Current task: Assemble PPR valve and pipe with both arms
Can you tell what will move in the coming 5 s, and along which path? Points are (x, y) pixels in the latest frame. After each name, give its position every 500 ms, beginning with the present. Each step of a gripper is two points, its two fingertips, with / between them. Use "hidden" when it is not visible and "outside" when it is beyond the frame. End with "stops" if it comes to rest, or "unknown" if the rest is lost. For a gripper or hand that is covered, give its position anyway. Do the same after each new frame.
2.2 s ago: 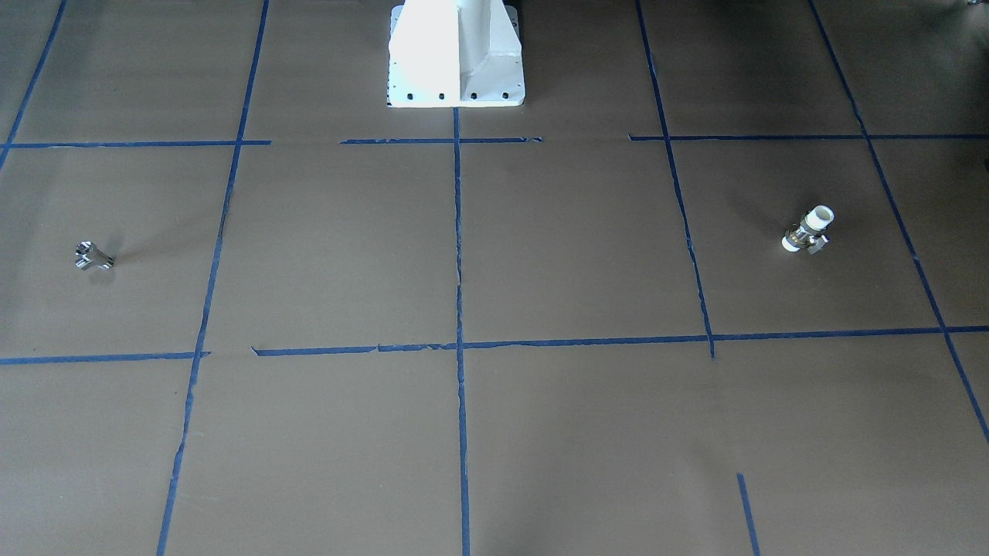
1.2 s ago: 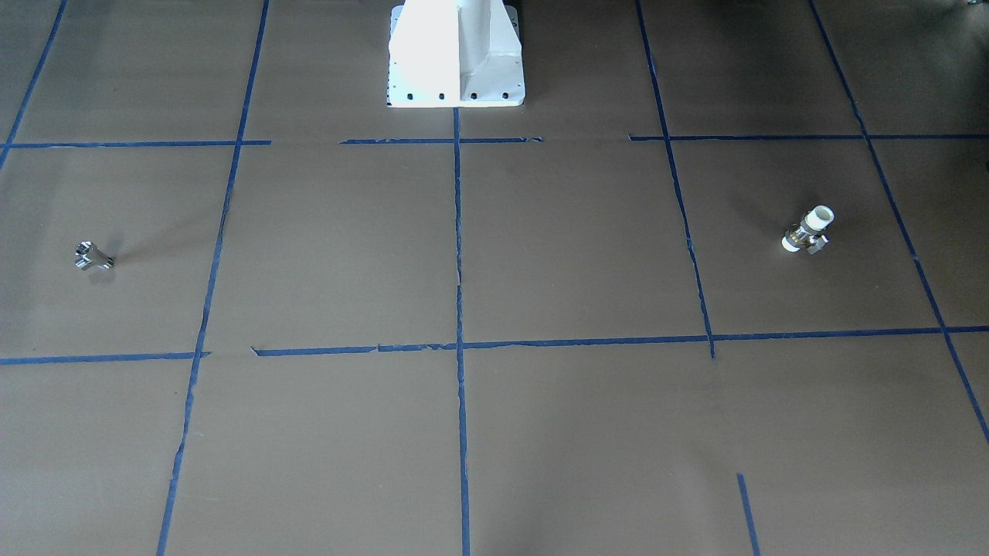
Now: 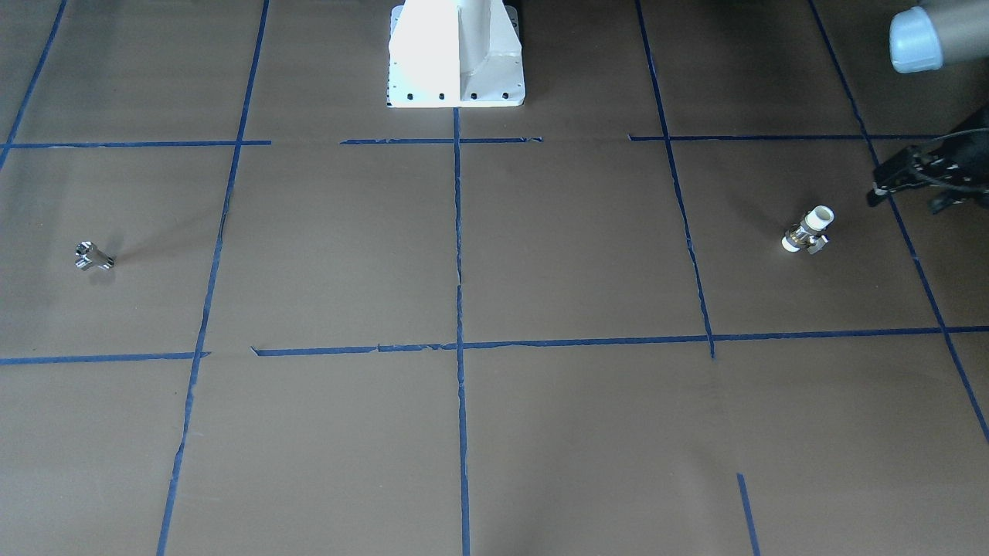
white PPR valve: (808, 230) (808, 230) (808, 230) (808, 230) (808, 230) (808, 230) (787, 230) (758, 229) (722, 229) (574, 229) (515, 229)
robot's left gripper: (926, 210)/(869, 204) (868, 213)/(816, 211) (851, 219)/(800, 217) (846, 221)/(796, 218) (836, 223)/(798, 221) (832, 223)/(796, 221) (822, 225)/(798, 223) (807, 219)/(781, 217) (731, 218)/(703, 219) (578, 213)/(551, 220) (490, 219)/(464, 228)

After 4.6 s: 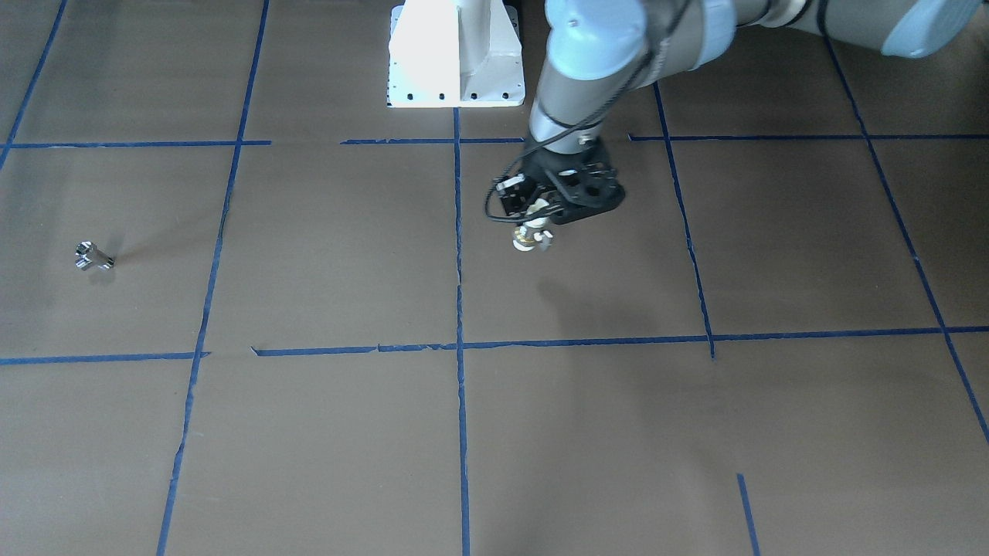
white PPR valve: (533, 229) (508, 229) (482, 230) (465, 230) stops
robot's left gripper: (544, 216)/(517, 223) (482, 219)/(456, 228) (474, 218)/(450, 227) (473, 219)/(448, 229) (472, 220)/(448, 229) (476, 219)/(442, 231) (483, 213)/(432, 227) (541, 207)/(486, 211) (700, 225)/(641, 218) (915, 222)/(852, 209) outside

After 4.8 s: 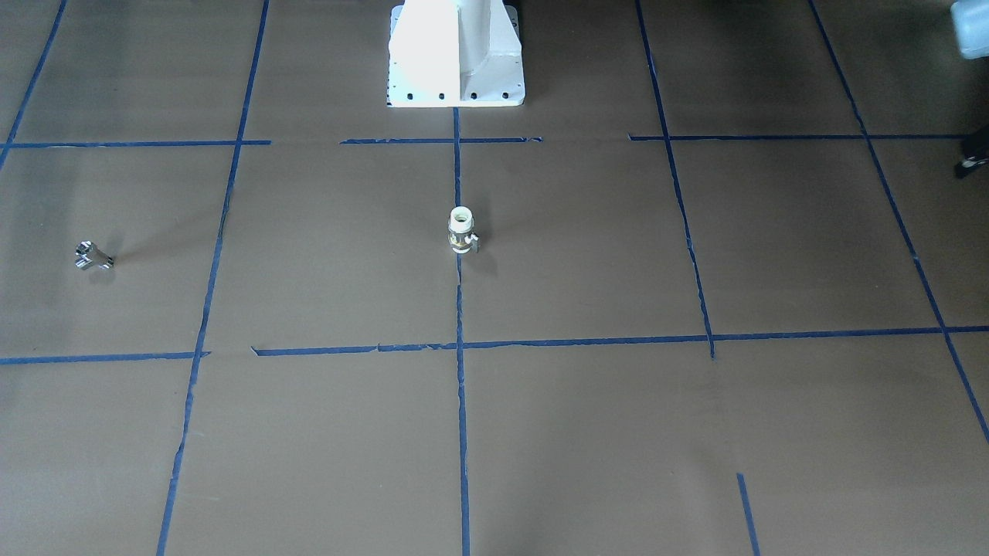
chrome pipe fitting: (93, 256) (93, 256) (93, 256) (93, 256) (93, 256) (93, 256) (93, 256) (100, 256) (141, 249) (236, 229) (331, 208)
robot's left gripper: outside/(955, 176) outside stops
robot's right gripper: outside outside (71, 250)/(10, 258) (104, 243)/(45, 252) (113, 243)/(58, 253) (113, 247)/(61, 256) (100, 252)/(79, 255) (100, 251)/(83, 254) (138, 255)/(120, 259) (247, 248)/(229, 249) (348, 217)/(330, 215)

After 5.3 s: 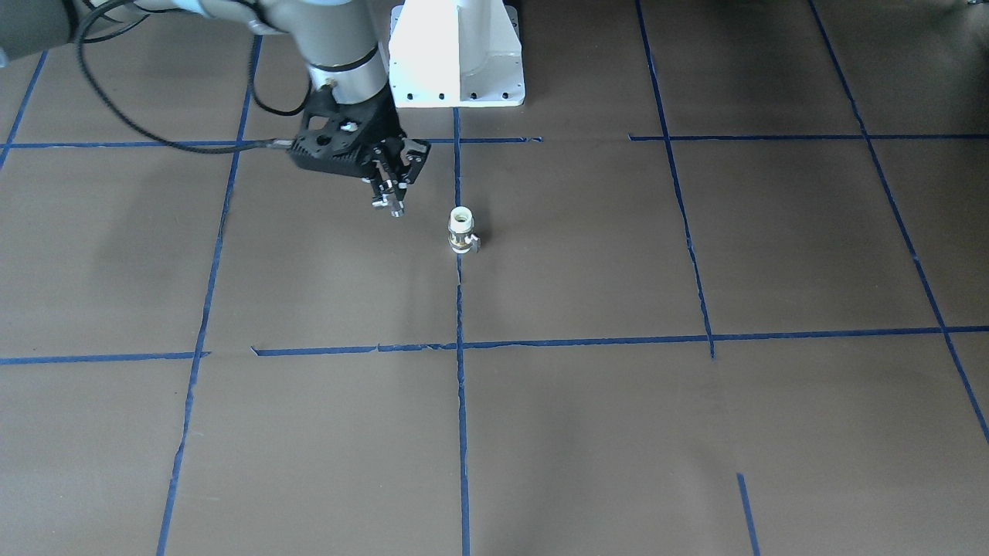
chrome pipe fitting: (388, 196) (416, 197) (445, 198) (463, 200) (461, 203) stops
robot's right gripper: (400, 195)/(383, 193) (461, 189)/(444, 185) (477, 198)/(460, 193) (475, 200)/(458, 196) (472, 203)/(456, 199) (469, 204)/(453, 199) (467, 204)/(451, 199) (466, 202)/(450, 197) (464, 204)/(449, 199) (472, 209)/(437, 199) (484, 208)/(429, 193)

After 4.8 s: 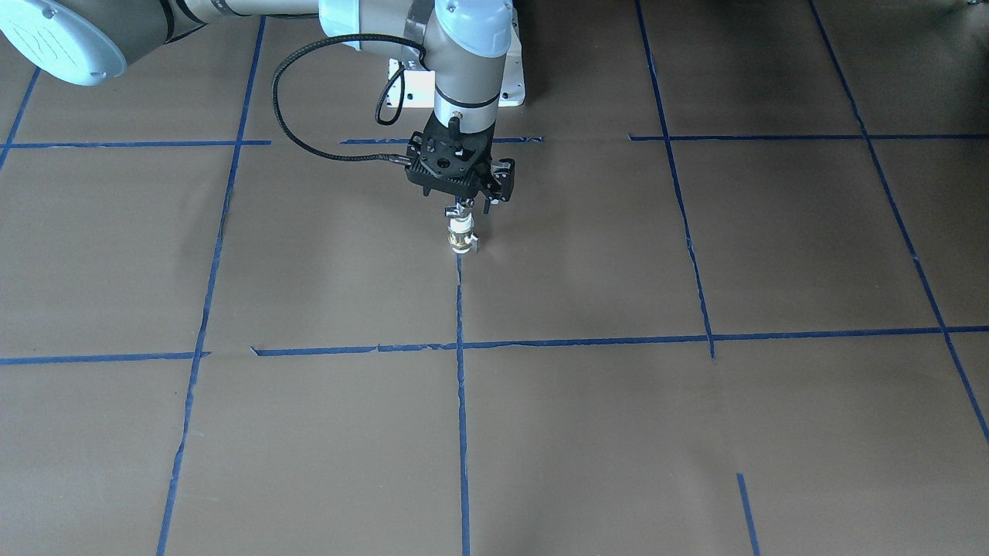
robot's right gripper: (482, 208)/(430, 193) (471, 218)/(412, 206) (370, 270)/(302, 269) (134, 317)/(53, 331) outside outside outside stops

